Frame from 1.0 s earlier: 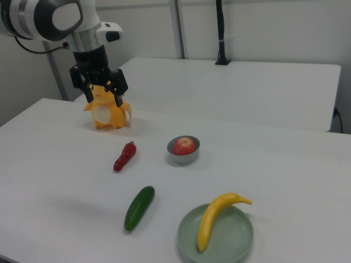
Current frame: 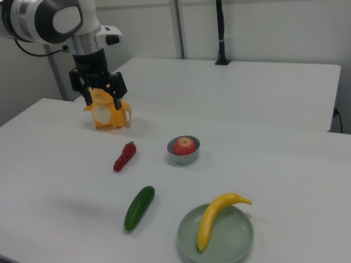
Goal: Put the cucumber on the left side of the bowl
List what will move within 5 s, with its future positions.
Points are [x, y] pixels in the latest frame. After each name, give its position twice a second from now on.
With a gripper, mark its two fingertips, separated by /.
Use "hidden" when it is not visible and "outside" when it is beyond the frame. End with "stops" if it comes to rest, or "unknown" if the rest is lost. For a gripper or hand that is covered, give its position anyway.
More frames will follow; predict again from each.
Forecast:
green cucumber: [139, 208] [139, 208] [139, 208] [139, 208] [139, 208] [139, 208] [139, 208] [140, 208] [142, 208] [143, 208] [149, 169]
gripper: [119, 108]/[92, 105] [119, 112]/[92, 108] [124, 121]/[98, 117] [130, 131]/[104, 126] [137, 154]/[112, 150] [148, 181]/[123, 177] [156, 198]/[131, 195] [157, 206]/[132, 203] [153, 211]/[139, 210] [153, 210]/[139, 209] [159, 171]/[146, 169]

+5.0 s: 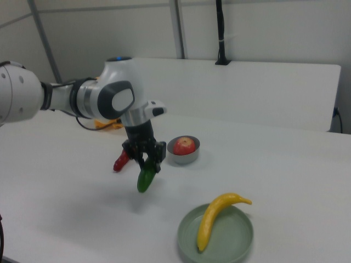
green cucumber: [149, 170] [150, 155] [152, 140] [155, 139] [158, 141] [161, 144] stops
gripper: [159, 173]/[146, 172] [161, 143]/[148, 142] [162, 141]/[150, 140] [163, 139]/[152, 138] [165, 140]/[153, 139] [169, 137]/[149, 135] [170, 119]/[149, 117] [162, 107]/[139, 105] [137, 107]/[114, 101] [118, 112]/[94, 105] [118, 112]/[94, 105]

